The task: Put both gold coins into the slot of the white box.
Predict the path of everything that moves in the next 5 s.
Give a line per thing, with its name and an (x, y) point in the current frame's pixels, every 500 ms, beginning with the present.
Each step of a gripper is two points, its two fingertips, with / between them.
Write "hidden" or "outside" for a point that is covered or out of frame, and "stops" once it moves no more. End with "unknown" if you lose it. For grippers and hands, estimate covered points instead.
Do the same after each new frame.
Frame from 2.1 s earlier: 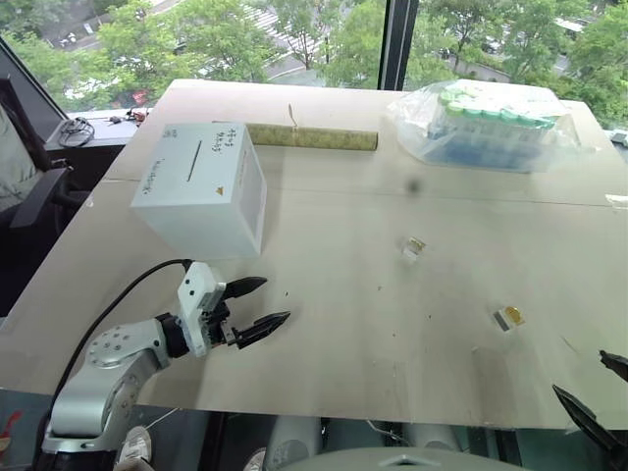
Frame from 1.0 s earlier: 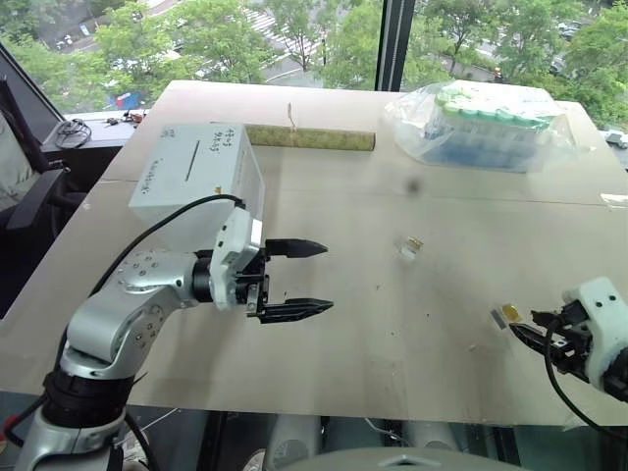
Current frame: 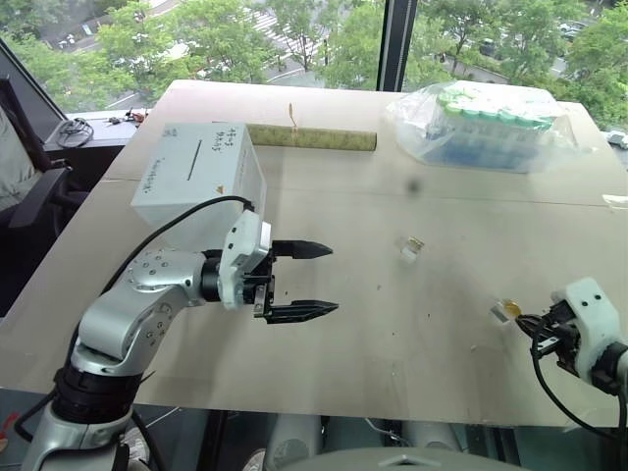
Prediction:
gold coin: (511, 308) (510, 308) (509, 307) (502, 297) (460, 251) (412, 218) (390, 207) (379, 197) (347, 172) (240, 128) (183, 136)
left gripper: (339, 306)/(333, 252) (337, 308)/(331, 254) (336, 309)/(330, 256) (340, 302)/(334, 252) (366, 254)/(360, 227) (388, 224)/(380, 206) (395, 216)/(388, 204) (380, 202)/(377, 197) (348, 177)/(344, 174) (243, 133)/(238, 132) (186, 140)/(181, 138)
right gripper: (515, 320)/(519, 316) (508, 319)/(519, 311) (507, 310)/(515, 301) (500, 297)/(504, 293) (462, 250)/(465, 244) (414, 218)/(417, 211) (391, 207)/(395, 199) (392, 205)/(402, 189) (392, 205)/(416, 168) (380, 168)/(406, 110) (379, 176)/(395, 104)

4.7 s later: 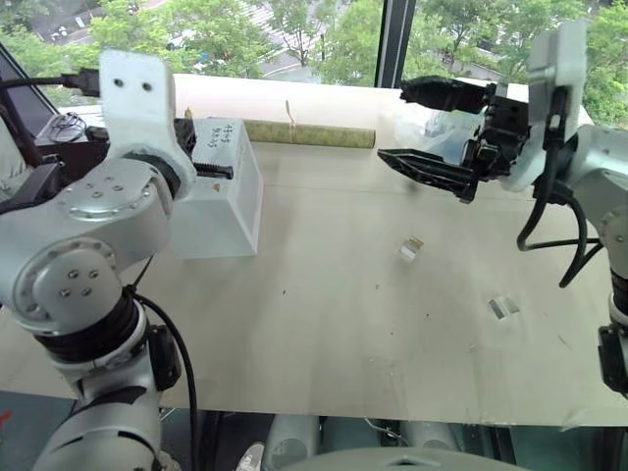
gold coin: (187, 118) (181, 148) hidden hidden hidden hidden hidden hidden hidden hidden hidden
gold coin: (416, 242) (416, 242) (416, 242) (416, 242) (416, 242) (416, 242) (415, 241) (384, 206) (373, 200) (372, 205) (375, 210)
left gripper: (190, 124)/(185, 123) (182, 150)/(178, 148) (200, 158)/(172, 151) (273, 213)/(241, 191) (333, 270)/(316, 238) (329, 274)/(313, 244) (327, 267)/(309, 237) (344, 223)/(334, 209) (360, 210)/(354, 202) (369, 211)/(365, 205) (371, 216)/(367, 210)
right gripper: (378, 152)/(401, 89) (380, 191)/(391, 114) (382, 204)/(393, 127) (397, 219)/(417, 164) (412, 237)/(430, 216) (413, 244)/(420, 235) (414, 243)/(418, 237) (386, 209)/(390, 202) (376, 202)/(380, 194) (375, 207)/(379, 199) (376, 214)/(380, 204)

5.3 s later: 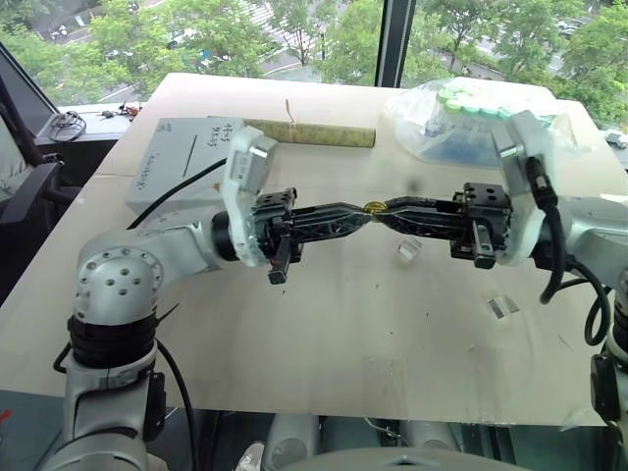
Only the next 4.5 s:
gold coin: (375, 211) (359, 187) (260, 120) (170, 131) (186, 143) (186, 143) (186, 143) (186, 144) (187, 146) hidden
left gripper: (370, 217)/(366, 211) (354, 194)/(351, 190) (259, 128)/(255, 126) (174, 140)/(168, 138) (189, 152)/(184, 150) (189, 152)/(185, 150) (189, 150)/(184, 148) (189, 150)/(184, 148) (203, 149)/(182, 144) (224, 147)/(179, 137)
right gripper: (376, 215)/(380, 205) (376, 235)/(385, 177) (406, 193)/(429, 133) (415, 195)/(430, 128) (412, 191)/(428, 119) (422, 187)/(437, 115) (422, 181)/(438, 113) (417, 172)/(435, 107) stops

